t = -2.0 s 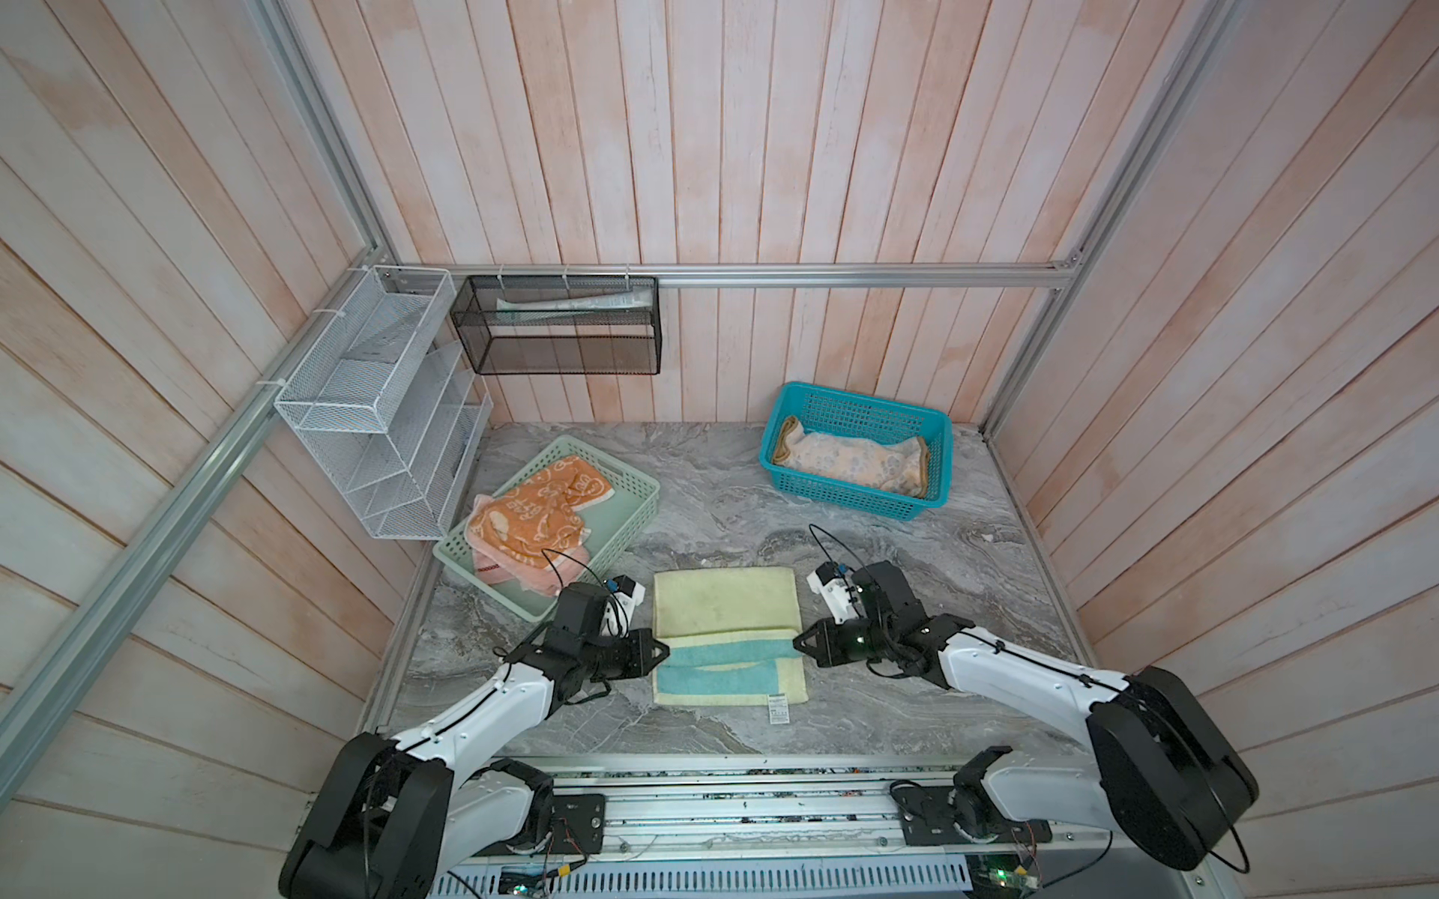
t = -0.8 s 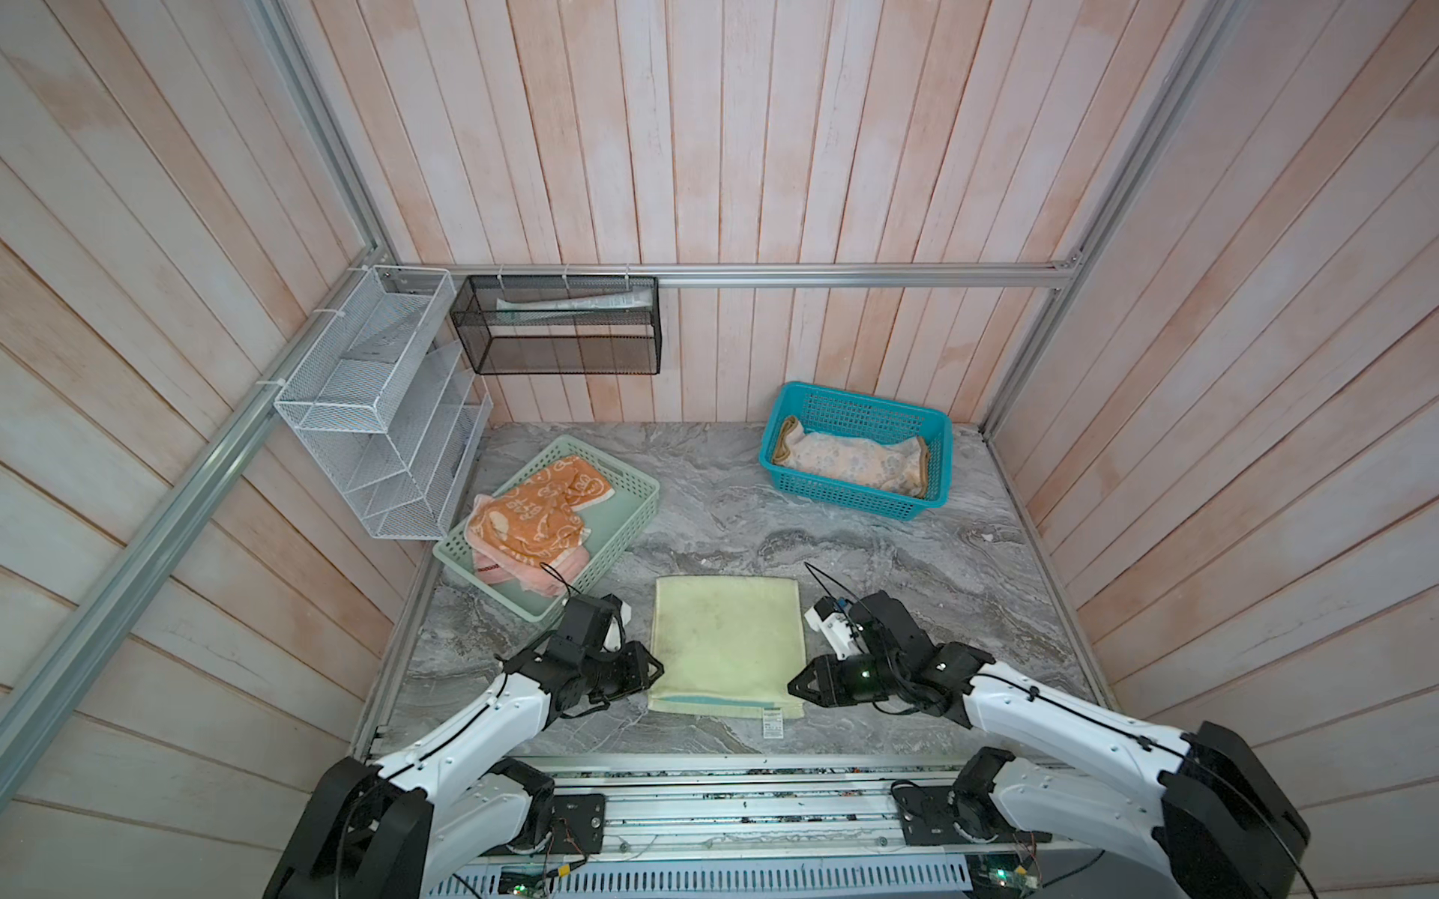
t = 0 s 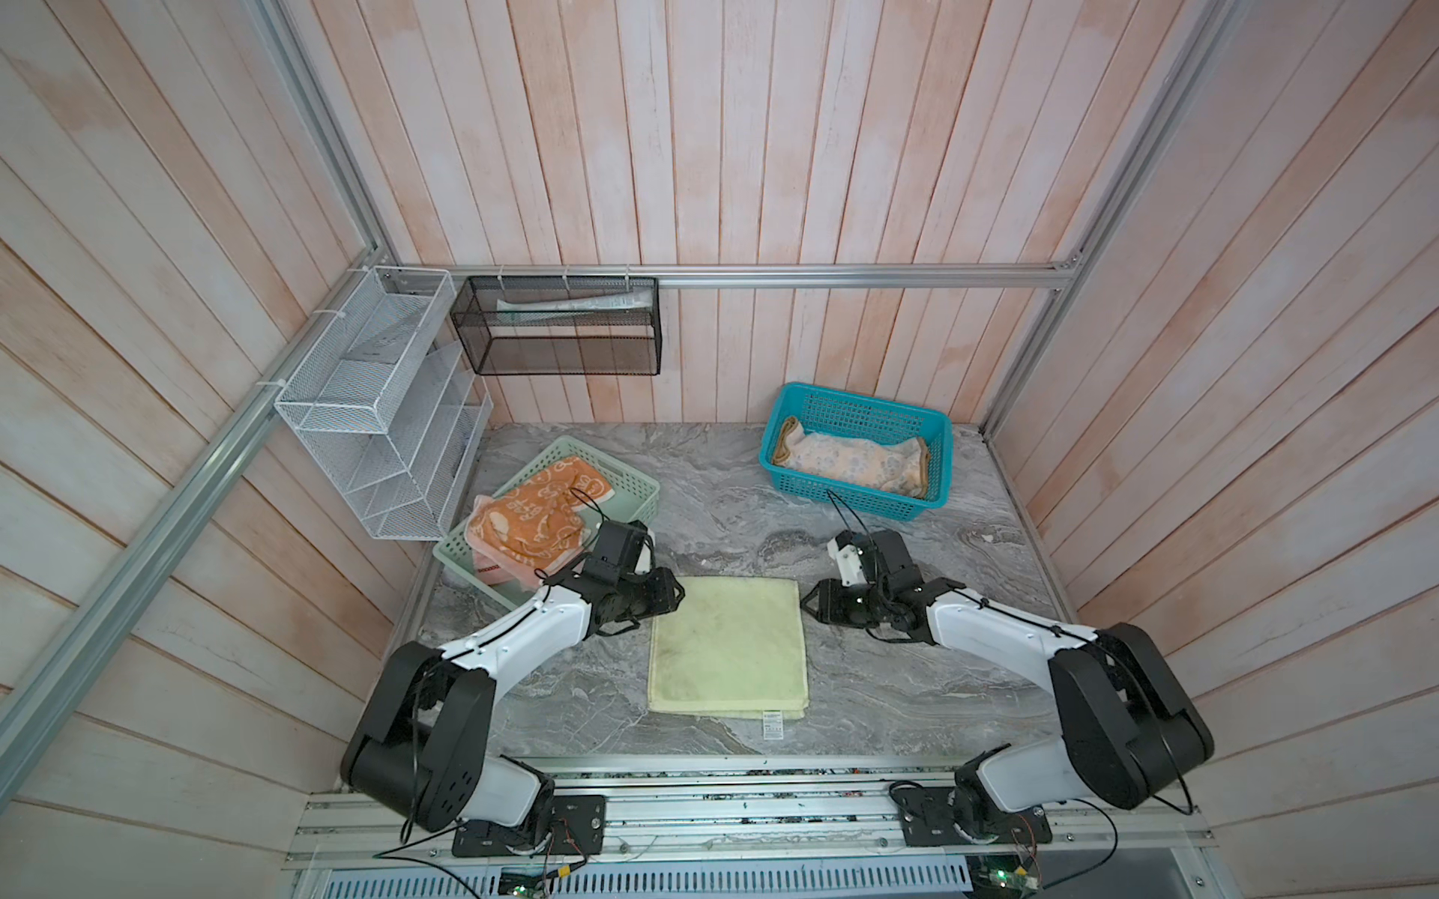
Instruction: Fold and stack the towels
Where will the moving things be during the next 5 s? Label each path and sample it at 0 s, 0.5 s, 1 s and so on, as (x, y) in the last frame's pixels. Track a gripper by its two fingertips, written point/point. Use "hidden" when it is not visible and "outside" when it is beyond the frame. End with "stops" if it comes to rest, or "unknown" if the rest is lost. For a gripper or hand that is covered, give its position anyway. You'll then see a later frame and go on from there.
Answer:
yellow and teal towel: (728, 647) (728, 647) (728, 647) (744, 625) (747, 636) (749, 650) (749, 650) (747, 648) (737, 641) (739, 604) (789, 443)
left gripper: (684, 587)/(681, 598) (677, 563)/(674, 576) (679, 571)/(672, 582) (677, 555)/(675, 564) (675, 587)/(672, 593) (681, 628)/(678, 636) (682, 647)/(676, 656) (688, 655)/(686, 664) (701, 613)/(697, 623) (710, 569)/(706, 580) (708, 515)/(704, 524)
right gripper: (801, 600)/(807, 611) (787, 578)/(796, 588) (776, 580)/(782, 587) (782, 548)/(787, 557) (791, 587)/(796, 593) (810, 612)/(813, 620) (817, 613)/(824, 625) (801, 642)/(808, 651) (795, 626)/(799, 636) (796, 579)/(798, 590) (830, 405)/(830, 414)

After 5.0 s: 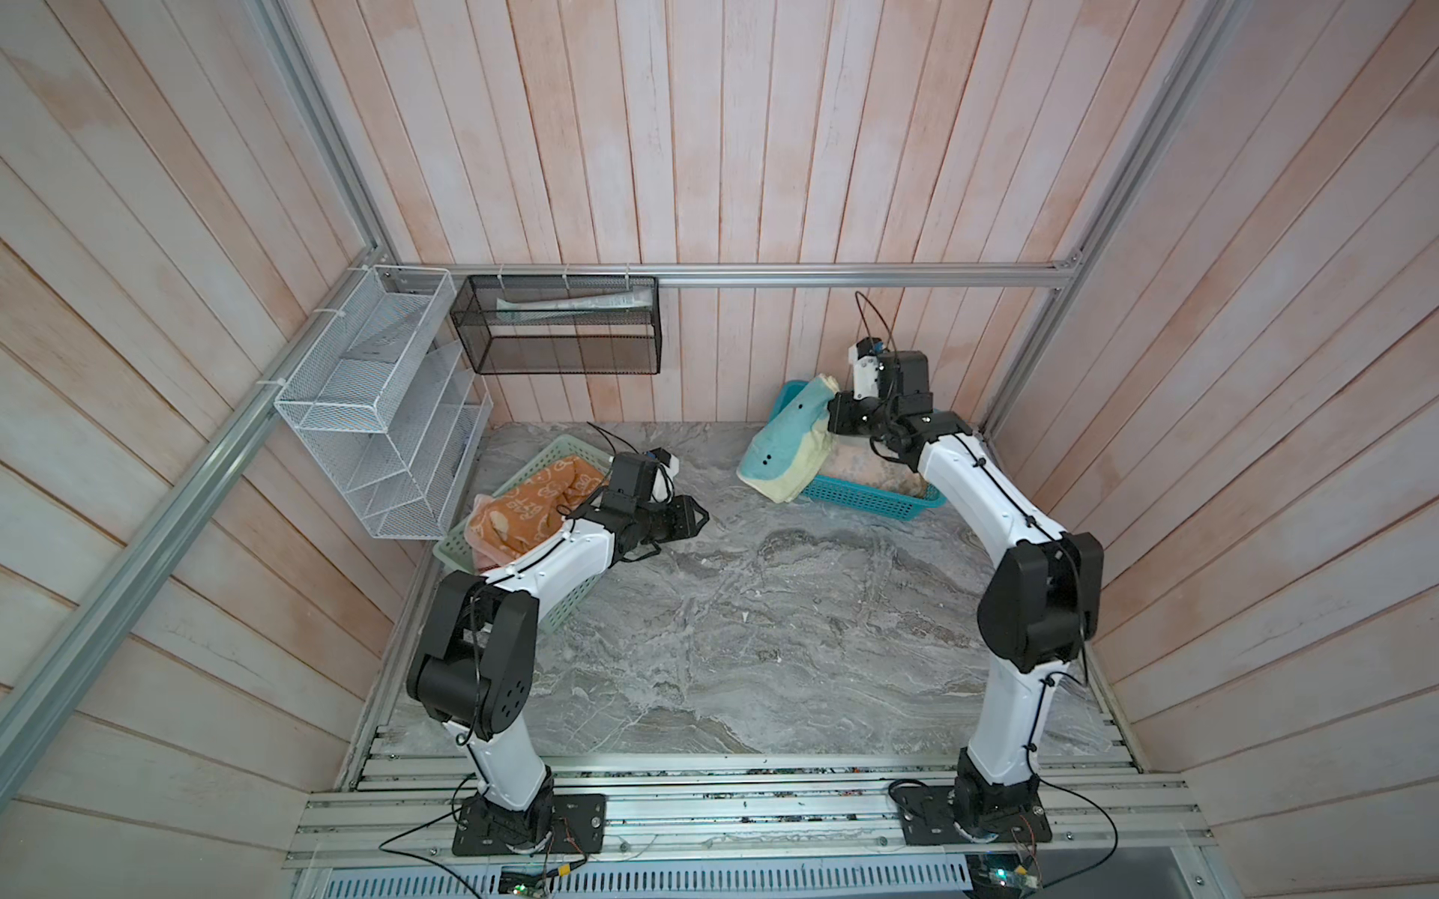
yellow and teal towel: (789, 443) (782, 492) (793, 503) (815, 482) (804, 479) (757, 405) (733, 438) (680, 421) (706, 473) (760, 475) (792, 488)
teal plastic basket: (854, 449) (843, 486) (836, 508) stops
beige patterned towel: (852, 458) (839, 498) (832, 521) stops
left gripper: (708, 515)/(704, 524) (711, 522)/(707, 531) (714, 527)/(709, 536) (733, 524)/(729, 533) (762, 510)/(757, 520) (721, 498)/(715, 512) (705, 505)/(698, 521) (693, 509)/(688, 527) (678, 516)/(671, 535) stops
right gripper: (830, 405)/(830, 414) (830, 471)/(833, 478) (838, 482)/(841, 490) (849, 449)/(851, 458) (836, 450)/(836, 460) (782, 370)/(782, 381) (750, 397)/(752, 405) (692, 380)/(694, 387) (747, 450)/(751, 457) (811, 459)/(816, 466) (844, 479)/(850, 487)

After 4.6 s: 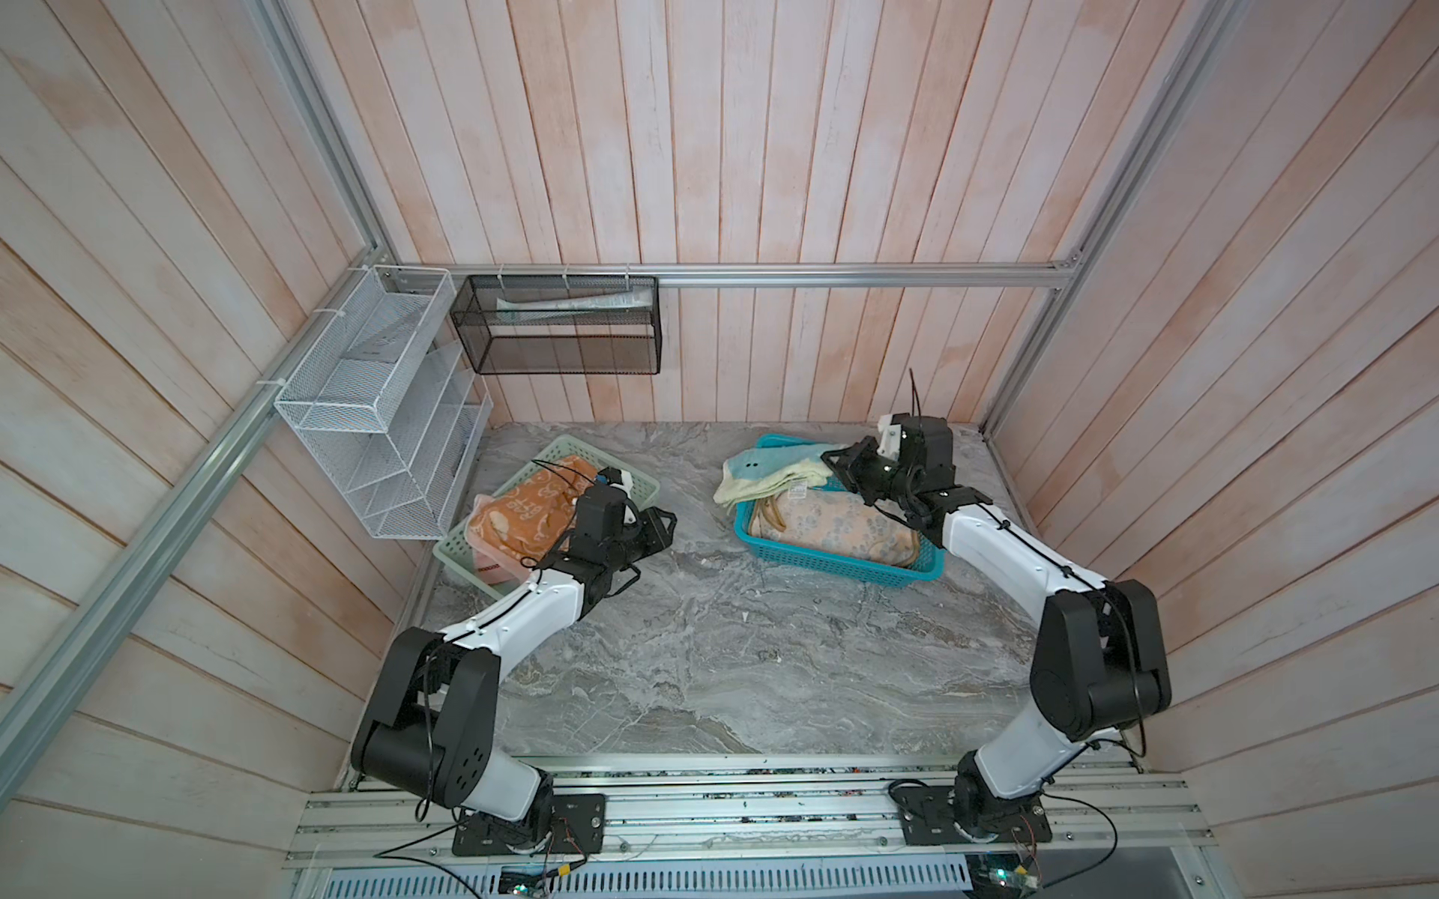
yellow and teal towel: (771, 472) (798, 491) (824, 511) (834, 513) (839, 512) (843, 510) (854, 478) stops
orange rabbit-print towel: (537, 510) (537, 510) (537, 510) (537, 510) (537, 510) (537, 510) (625, 460) (749, 521) (745, 605) (744, 629) (744, 629)
teal plastic basket: (841, 510) (841, 509) (841, 508) (841, 508) (841, 508) (841, 508) (856, 474) stops
beige patterned towel: (836, 524) (836, 524) (836, 524) (836, 524) (836, 524) (836, 524) (848, 488) stops
left gripper: (677, 517)/(670, 537) (677, 521)/(670, 541) (677, 525)/(670, 545) (649, 515)/(642, 531) (615, 502)/(606, 512) (585, 494)/(576, 499) (643, 405)/(641, 413) (702, 443)/(699, 449) (746, 526)/(738, 542) (769, 557)/(758, 575) (718, 578)/(710, 596)
right gripper: (823, 456)/(827, 463) (850, 485)/(855, 493) (876, 513)/(883, 522) (844, 537)/(852, 548) (797, 559)/(807, 573) (755, 578)/(767, 593) (819, 529)/(829, 545) (839, 492)/(850, 510) (807, 590)/(818, 604) (805, 656)/(816, 670) (733, 603)/(745, 615)

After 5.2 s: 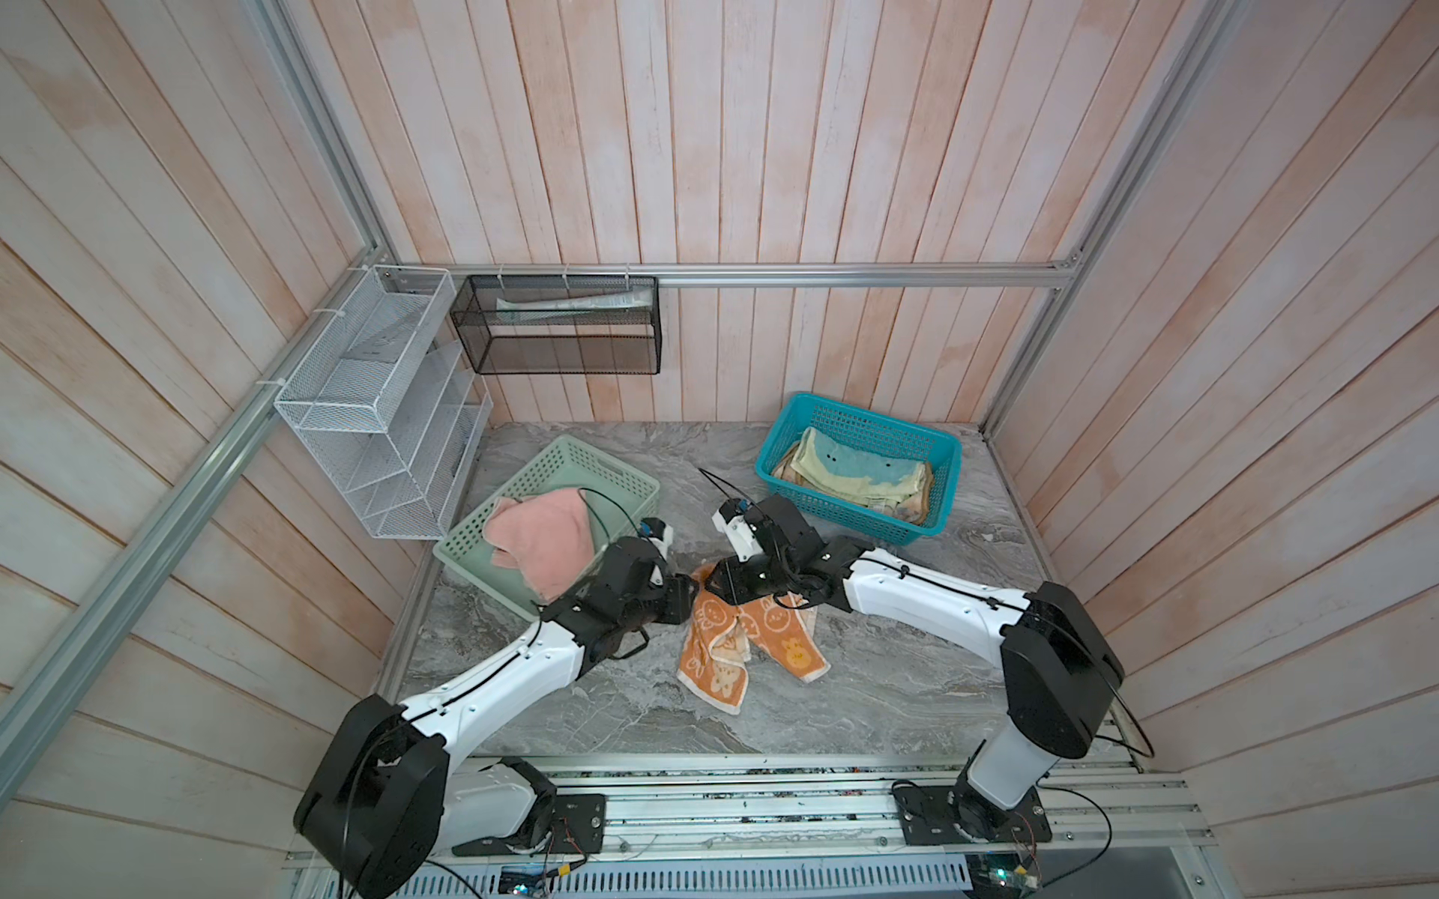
orange rabbit-print towel: (744, 629) (744, 620) (744, 618) (722, 623) (721, 622) (717, 620) (733, 571) (785, 548) (753, 606) stops
left gripper: (697, 587)/(690, 605) (841, 681)/(827, 697) (854, 668)/(843, 683) (740, 591)/(737, 607) (727, 619)/(725, 632) (715, 625)/(715, 634) (684, 503)/(681, 510) (704, 497)/(702, 503) (670, 568)/(668, 583) (659, 562)/(656, 571) (663, 560)/(661, 566)
right gripper: (704, 582)/(717, 593) (834, 582)/(845, 593) (834, 584)/(845, 596) (809, 582)/(821, 596) (777, 617)/(788, 628) (773, 625)/(776, 636) (780, 515)/(782, 524) (805, 497)/(807, 506) (793, 554)/(805, 567) (735, 641)/(749, 654) (702, 636)/(713, 650)

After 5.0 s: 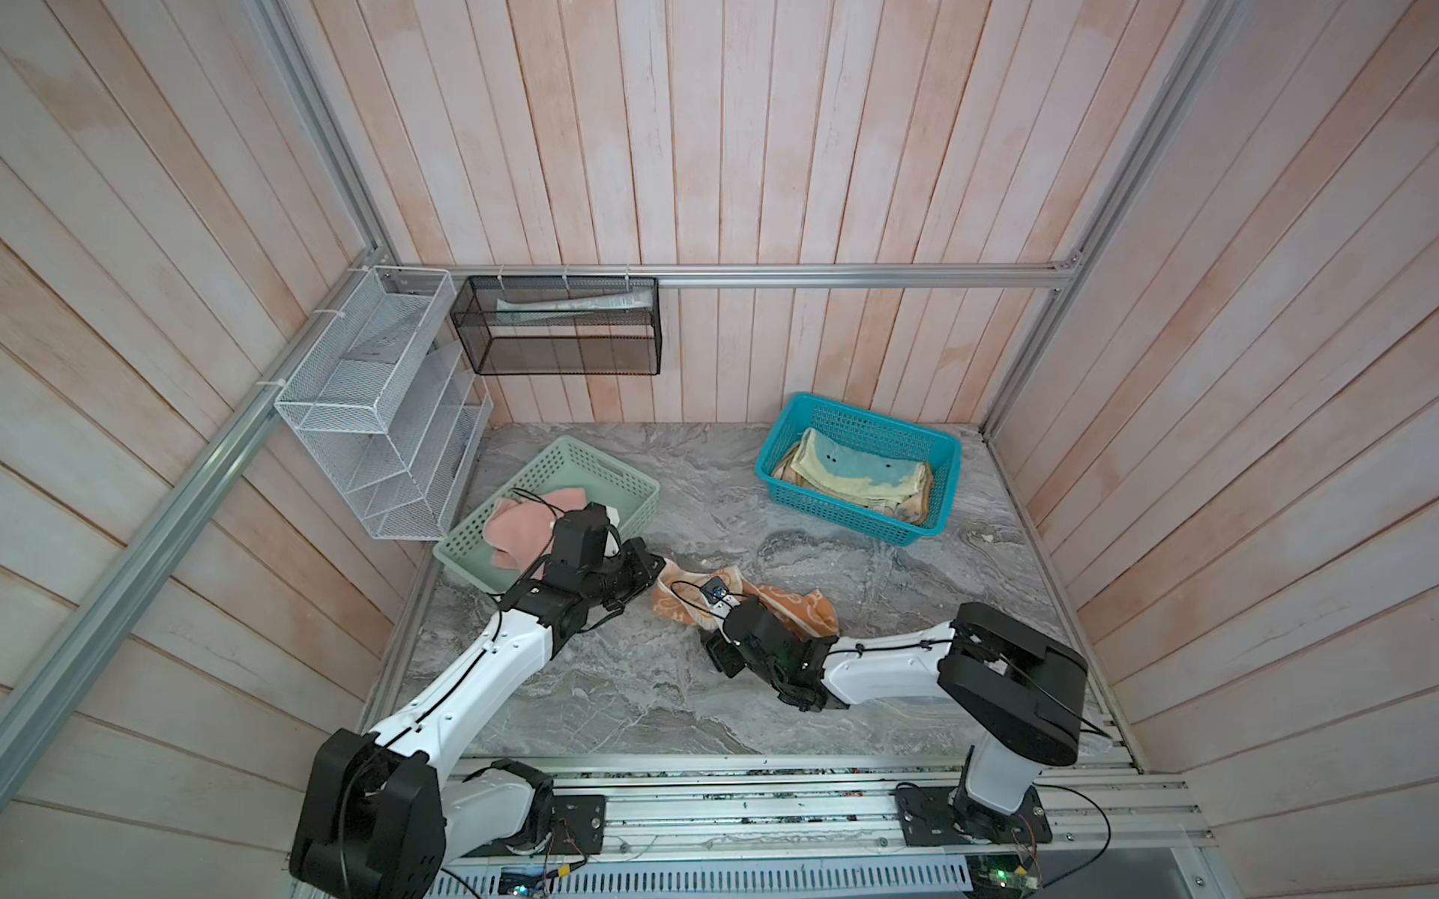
orange rabbit-print towel: (747, 609) (722, 593) (715, 572) (699, 583) (709, 589) (711, 598) (697, 587) (689, 615) (705, 618) (717, 620) (717, 625)
left gripper: (663, 560)/(661, 566) (659, 526)/(656, 533) (641, 479)/(640, 486) (648, 461)/(646, 469) (675, 464)/(673, 475) (678, 481)/(674, 494) (667, 459)/(663, 472) (658, 575)/(655, 584) (673, 620)/(669, 629) (688, 562)/(684, 573) (670, 616)/(666, 627)
right gripper: (702, 636)/(713, 650) (747, 614)/(753, 623) (761, 546)/(766, 552) (770, 492)/(775, 498) (764, 467)/(769, 476) (762, 495)/(769, 504) (751, 494)/(755, 501) (739, 595)/(743, 604) (746, 601)/(750, 608) (767, 557)/(771, 566) (760, 620)/(764, 627)

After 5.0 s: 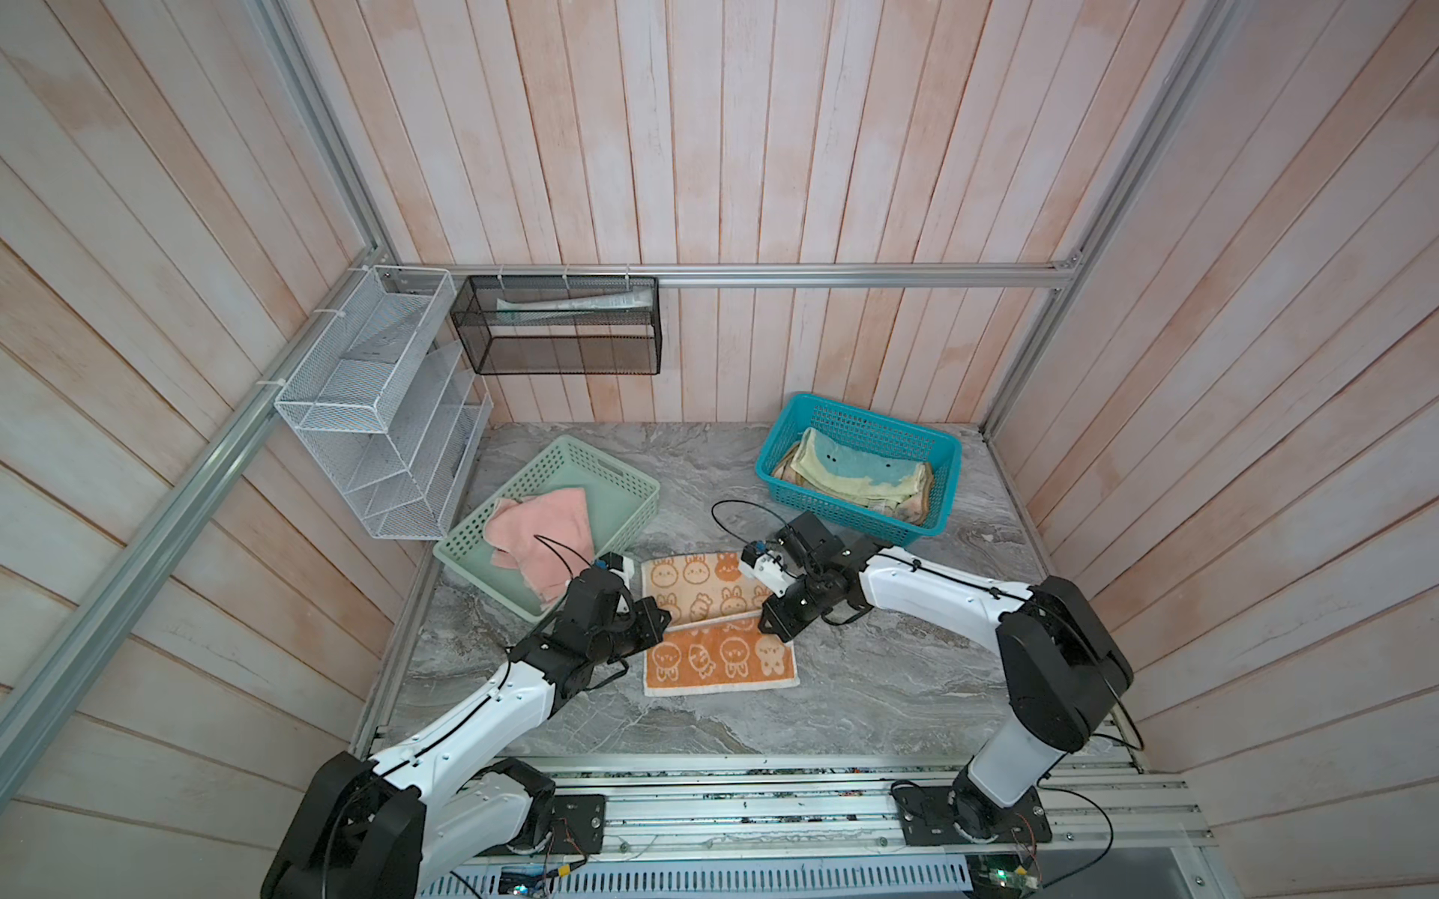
left gripper: (670, 616)/(666, 627) (656, 645)/(648, 663) (652, 663)/(643, 674) (652, 670)/(645, 679) (652, 663)/(645, 672) (650, 655)/(643, 665) (642, 674)/(633, 687) (665, 601)/(658, 617) (661, 577)/(657, 592) stops
right gripper: (760, 620)/(764, 627) (789, 636)/(798, 645) (776, 672)/(785, 679) (771, 672)/(778, 679) (775, 659)/(782, 665) (781, 652)/(788, 659) (782, 664)/(791, 670) (777, 584)/(786, 597) (764, 571)/(773, 585) (768, 564)/(775, 577) (786, 562)/(791, 573)

